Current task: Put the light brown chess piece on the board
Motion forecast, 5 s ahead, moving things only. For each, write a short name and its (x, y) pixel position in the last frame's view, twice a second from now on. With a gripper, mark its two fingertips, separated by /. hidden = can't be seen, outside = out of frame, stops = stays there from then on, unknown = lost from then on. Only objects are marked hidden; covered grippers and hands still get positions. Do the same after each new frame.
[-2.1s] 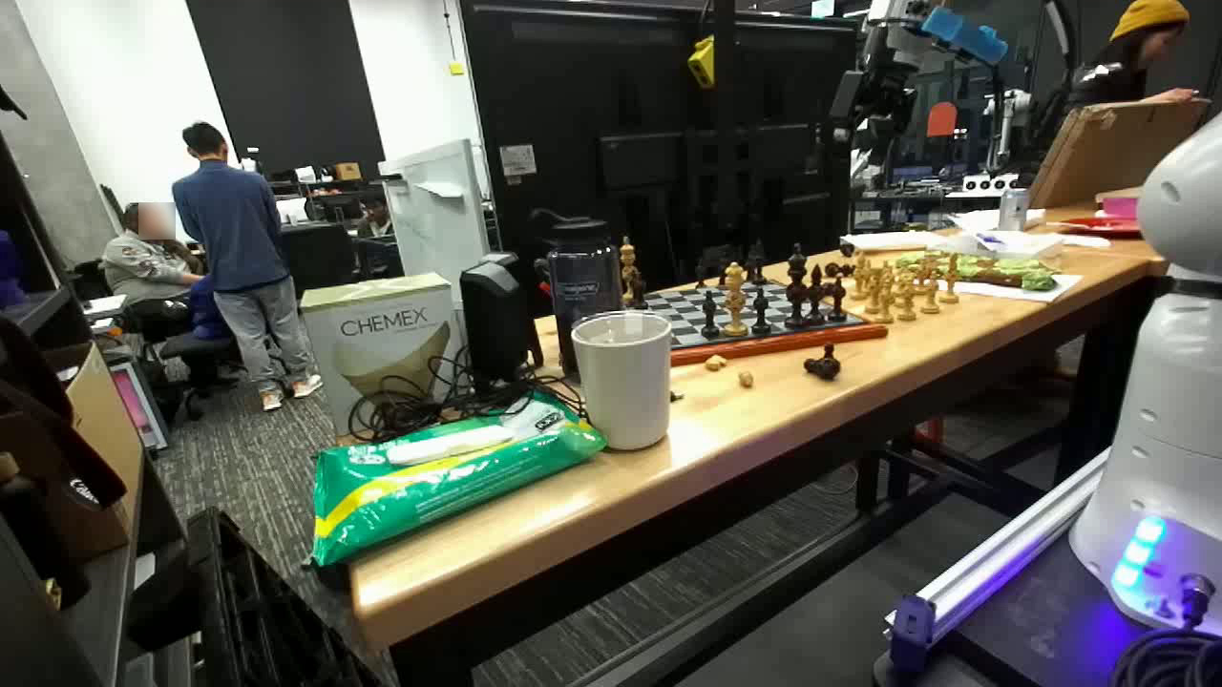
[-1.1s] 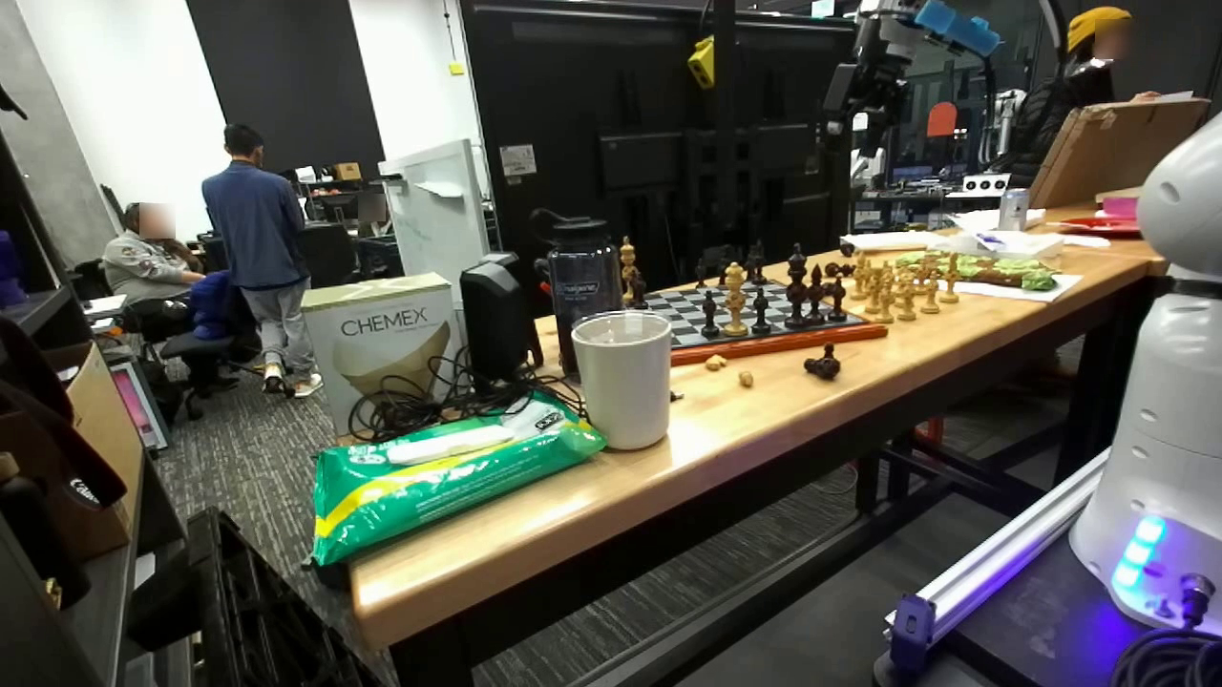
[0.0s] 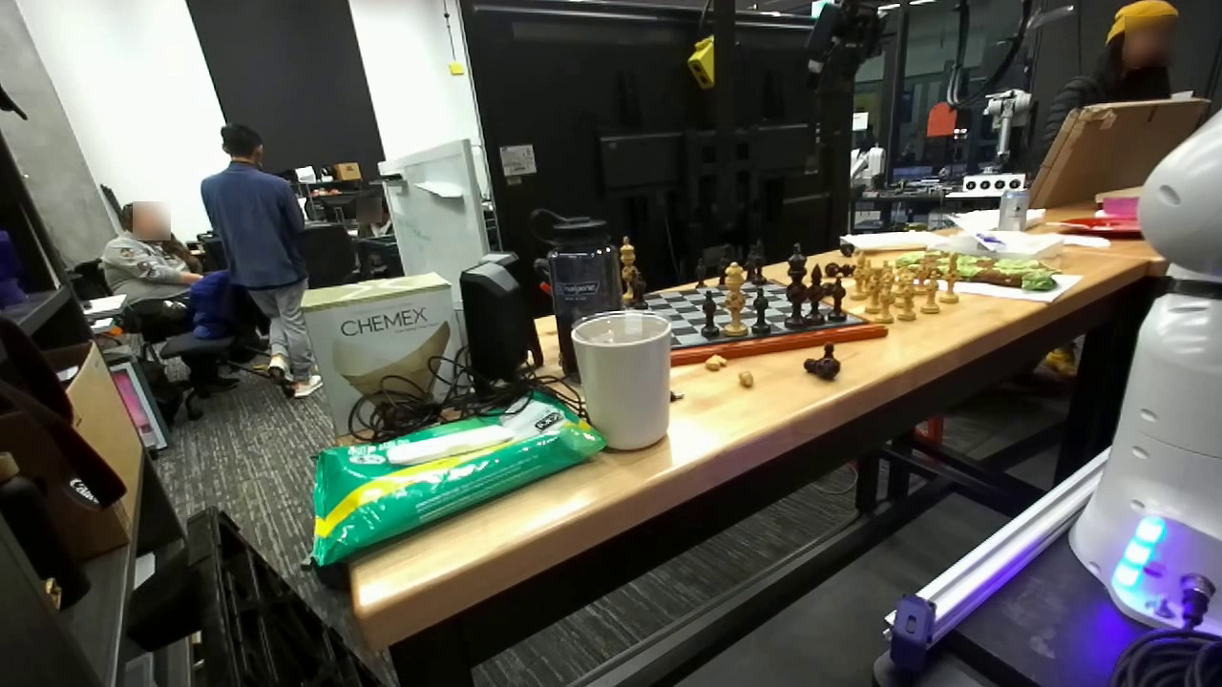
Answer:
gripper: (838, 92)/(809, 94) (818, 88)/(776, 86) (776, 119)/(724, 119) (752, 95)/(700, 97) (792, 107)/(738, 108) (841, 94)/(781, 101) (871, 92)/(808, 98) (895, 93)/(831, 98) (926, 89)/(860, 92) (961, 84)/(891, 87) (988, 92)/(918, 93)

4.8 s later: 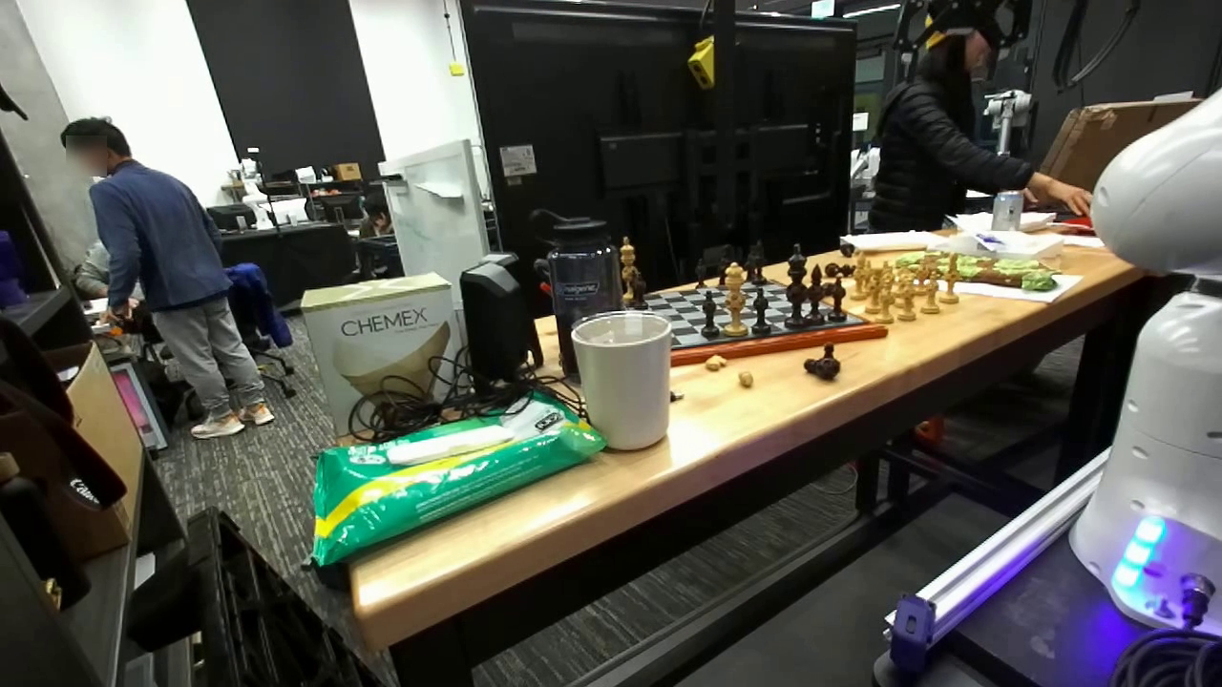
gripper: (982, 85)/(911, 87) (986, 108)/(918, 107) (971, 138)/(907, 136) (977, 155)/(913, 152) (996, 163)/(931, 161) (1006, 182)/(940, 184) (985, 190)/(923, 187) (993, 199)/(931, 196) (998, 204)/(935, 201) (1003, 211)/(940, 211) (1005, 209)/(942, 210)

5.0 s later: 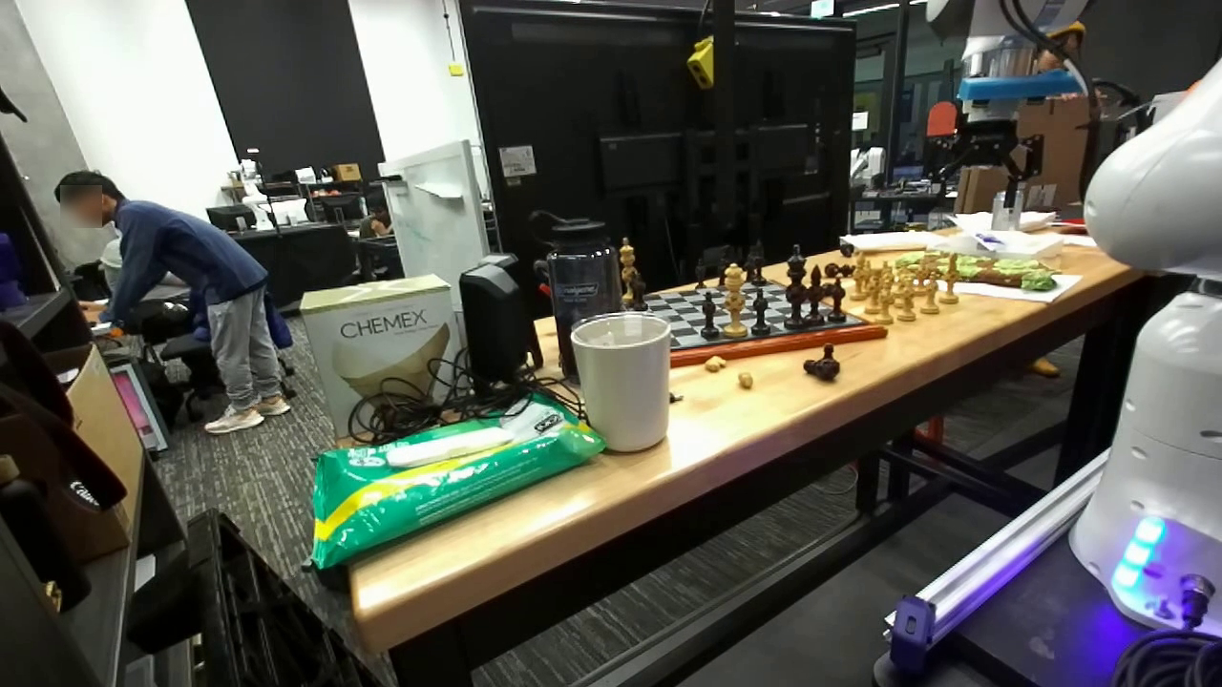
gripper: (1005, 209)/(942, 210) (1000, 197)/(938, 198) (999, 198)/(937, 199) (986, 206)/(926, 207) (990, 213)/(932, 213) (996, 221)/(938, 223) (999, 226)/(940, 228) (1000, 232)/(942, 234) (1000, 234)/(942, 236) (990, 251)/(933, 253) (986, 257)/(929, 258)

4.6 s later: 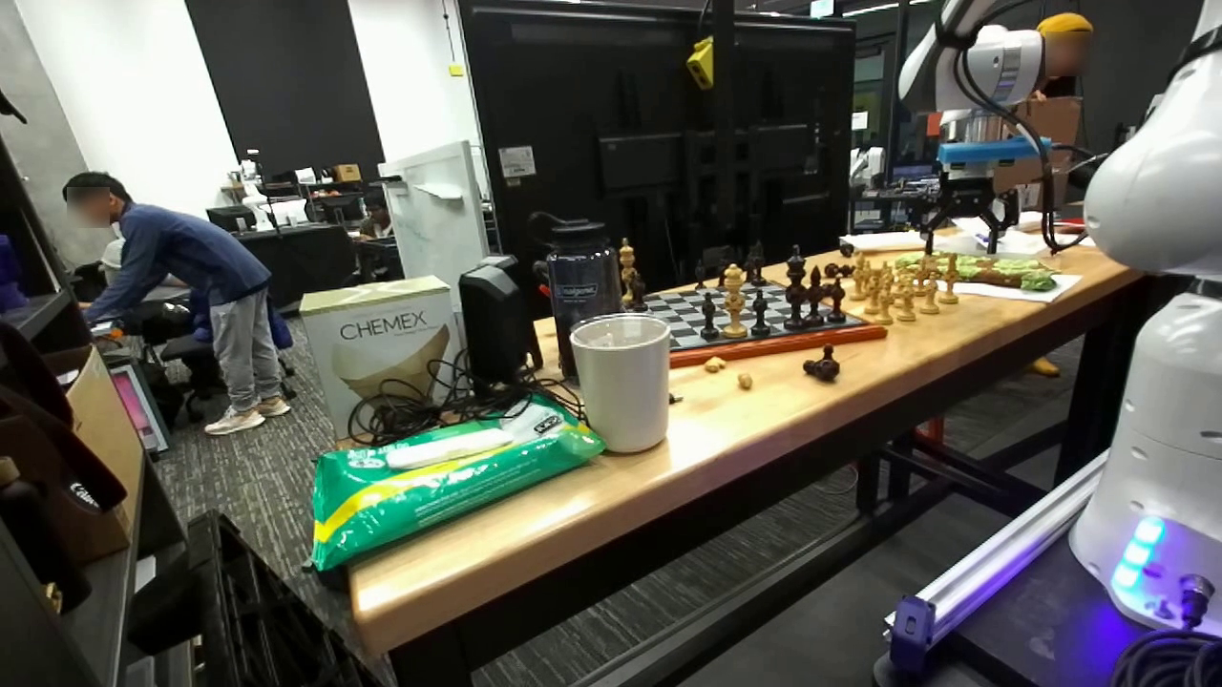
light brown chess piece: (949, 279) (949, 279) (949, 279) (949, 279) (949, 279) (949, 279) (949, 279) (951, 279) (951, 277) (974, 204) (944, 167)
gripper: (989, 253)/(932, 255) (985, 256)/(928, 258) (980, 258)/(924, 258) (982, 259)/(926, 258) (983, 260)/(926, 259) (984, 262)/(927, 262) (982, 267)/(931, 267) (964, 273)/(945, 273) (959, 272)/(949, 271) (990, 192)/(980, 193) (961, 151)/(952, 153)

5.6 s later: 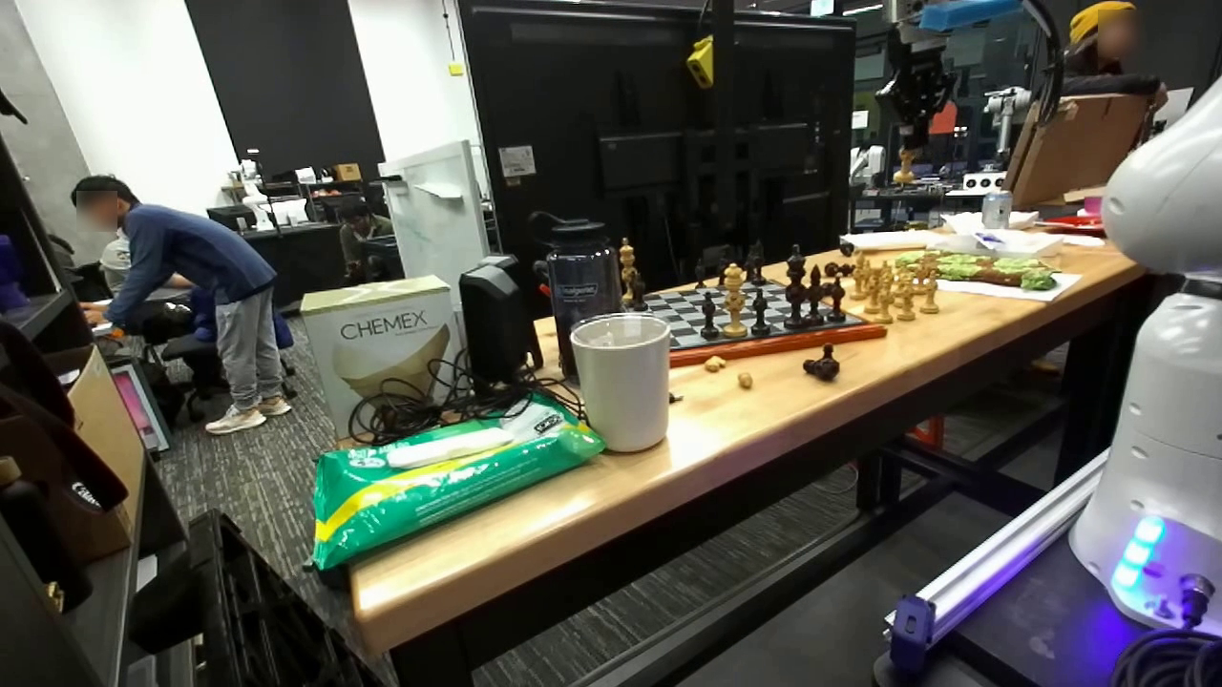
light brown chess piece: (907, 162) (855, 164) (820, 180) (789, 197) (789, 202) (738, 233) (710, 237) (697, 227) (685, 239) stops
gripper: (920, 148)/(912, 150) (871, 151)/(865, 153) (804, 186)/(799, 188) (802, 187)/(796, 189) (804, 190)/(799, 193) (755, 224)/(750, 227) (712, 239)/(707, 243) (713, 206)/(708, 209) (696, 234)/(691, 236) (687, 223)/(682, 225) (690, 220)/(685, 222)

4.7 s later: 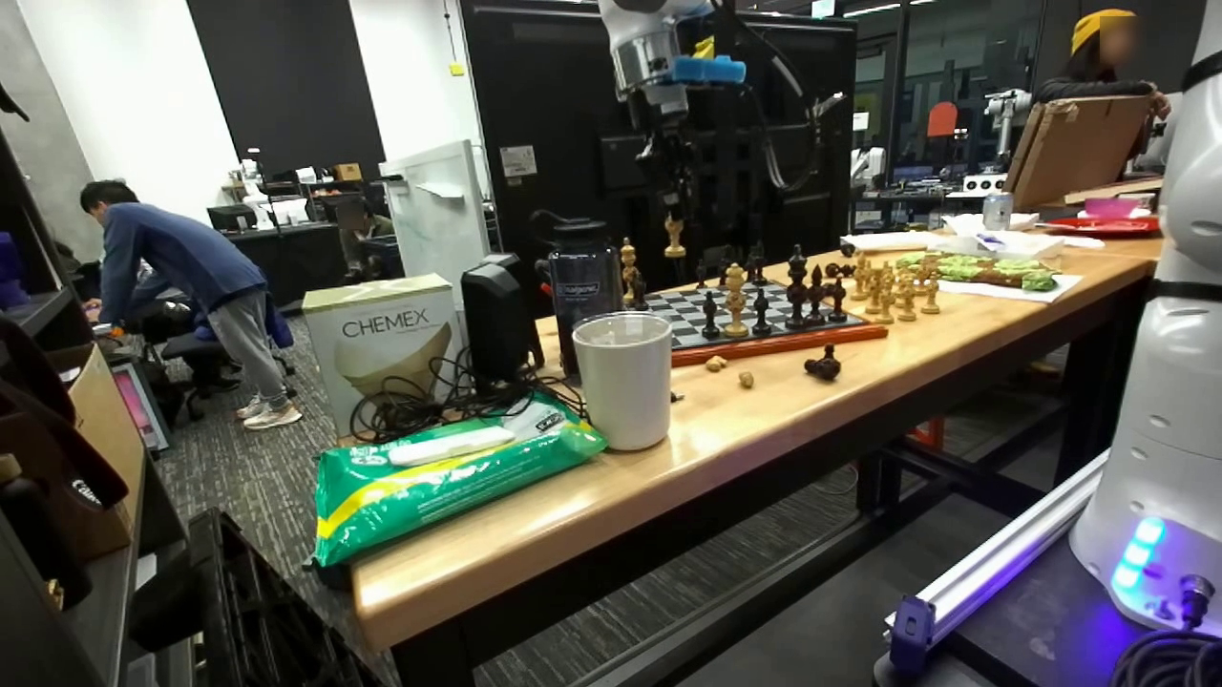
light brown chess piece: (674, 231) (683, 232) (691, 233) (695, 232) (688, 233) (680, 237) (672, 244) (671, 253) (672, 261) (671, 269) (670, 276)
gripper: (686, 219)/(682, 221) (693, 222)/(689, 224) (704, 221)/(702, 222) (708, 219)/(708, 220) (696, 221)/(697, 222) (689, 227)/(692, 228) (683, 233)/(685, 234) (681, 243)/(684, 244) (686, 254)/(689, 255) (689, 261)/(691, 261) (681, 267)/(684, 268)

